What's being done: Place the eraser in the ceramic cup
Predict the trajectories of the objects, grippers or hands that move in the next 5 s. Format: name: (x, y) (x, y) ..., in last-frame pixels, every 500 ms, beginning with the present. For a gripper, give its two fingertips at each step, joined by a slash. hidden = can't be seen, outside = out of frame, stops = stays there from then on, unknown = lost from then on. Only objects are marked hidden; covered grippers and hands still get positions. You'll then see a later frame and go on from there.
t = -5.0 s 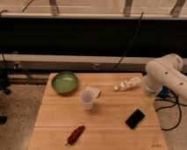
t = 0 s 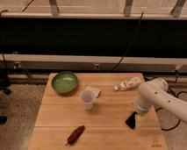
black eraser: (135, 119) (135, 119) (135, 119) (135, 119) (135, 119) (135, 118) (135, 118) (135, 117) (135, 116) (135, 115) (135, 114)
robot's right gripper: (137, 127)/(129, 107) (136, 129)/(128, 109) (136, 130)/(127, 110) (138, 130)/(129, 110) (138, 129)/(129, 109) (138, 128)/(128, 110) (135, 122)/(132, 116) (136, 118)/(135, 116) (135, 118)/(134, 117) (136, 117)/(135, 116) (135, 116)/(134, 115)

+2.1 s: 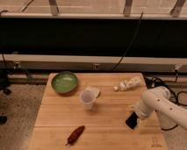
black eraser: (135, 119) (135, 118) (135, 117) (135, 117) (135, 116) (135, 115) (134, 114) (132, 112) (130, 110) (128, 108) (126, 106)
robot's right gripper: (138, 129)/(129, 109) (137, 126)/(129, 111) (135, 121)/(133, 117) (136, 118)/(135, 117) (135, 118)/(134, 116) (135, 117)/(135, 116) (136, 115)/(135, 114) (134, 114)/(134, 113) (135, 111)/(134, 110) (133, 108)/(133, 107) (132, 105)/(131, 104)

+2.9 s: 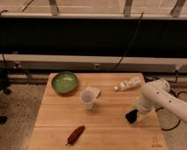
black eraser: (135, 114) (133, 112) (131, 110) (129, 108) (127, 106) (125, 104) (123, 102) (121, 100) (119, 98) (117, 96) (115, 94)
robot's right gripper: (135, 116)/(134, 115) (135, 115)/(134, 113) (135, 111)/(134, 110) (134, 109)/(133, 108) (132, 106)/(131, 105) (129, 103)/(128, 101) (126, 99)/(125, 98) (123, 97)/(122, 96) (120, 96)/(119, 95) (117, 96)/(116, 95) (115, 95)/(114, 94)

